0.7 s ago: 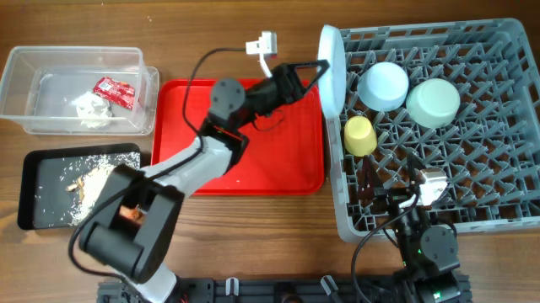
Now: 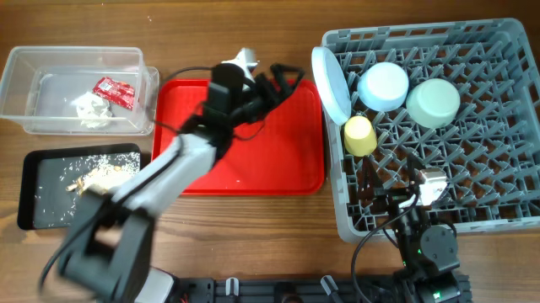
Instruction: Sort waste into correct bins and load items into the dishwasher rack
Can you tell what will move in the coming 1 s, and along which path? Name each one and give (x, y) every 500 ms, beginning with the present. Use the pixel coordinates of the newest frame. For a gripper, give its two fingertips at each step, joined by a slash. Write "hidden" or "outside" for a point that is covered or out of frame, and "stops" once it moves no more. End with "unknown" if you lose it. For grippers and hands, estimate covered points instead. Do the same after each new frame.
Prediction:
robot's left gripper: (281, 92)/(303, 72) (177, 128)/(223, 124) (153, 153)/(195, 155)

